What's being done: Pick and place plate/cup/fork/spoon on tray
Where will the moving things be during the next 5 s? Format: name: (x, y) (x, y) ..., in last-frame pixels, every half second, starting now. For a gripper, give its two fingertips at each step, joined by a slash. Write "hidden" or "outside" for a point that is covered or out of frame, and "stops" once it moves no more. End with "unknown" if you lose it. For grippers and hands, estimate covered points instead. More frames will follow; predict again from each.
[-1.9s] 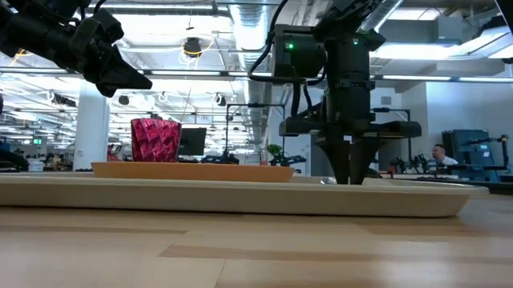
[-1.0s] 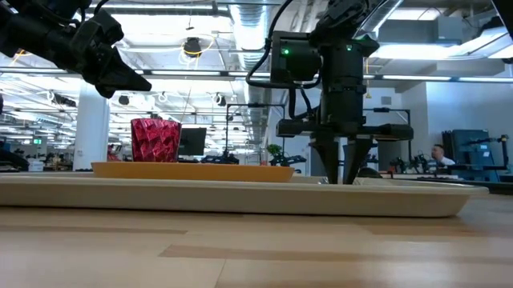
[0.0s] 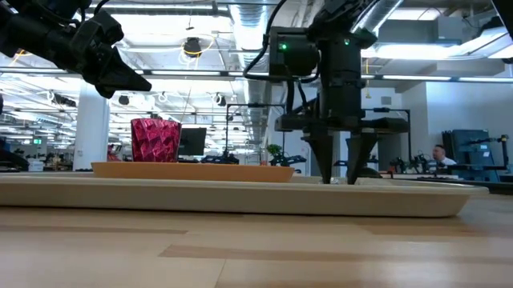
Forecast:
orange plate: (192, 173) (192, 173) (192, 173) (192, 173) (192, 173) (192, 173) (192, 173) (195, 173) (199, 173) (208, 173) (214, 174)
robot's right gripper: (326, 187)/(351, 187) (311, 169)/(321, 170) (249, 146)/(250, 147) (247, 146)/(248, 147) (229, 133)/(229, 134) (215, 166)/(216, 166) (237, 171)/(238, 172) (263, 179)/(264, 179) (283, 183)/(283, 183) (296, 183)/(297, 183) (269, 162)/(269, 162)

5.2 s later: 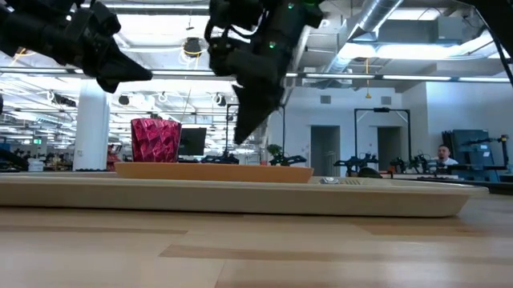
robot's left gripper: (151, 77)/(151, 77) (152, 65)/(152, 64) (149, 61)/(149, 61) (146, 57)/(146, 57) (139, 59)/(138, 58) (139, 67)/(139, 66) (140, 71)/(139, 71) (139, 69)/(138, 68) (141, 75)/(141, 75) stops
robot's right gripper: (240, 144)/(240, 144) (191, 132)/(191, 132) (228, 96)/(228, 96) (311, 88)/(311, 88) (363, 84)/(363, 84) (384, 87)/(384, 87) (400, 72)/(400, 72) (398, 80)/(398, 80) (395, 83)/(395, 84) stops

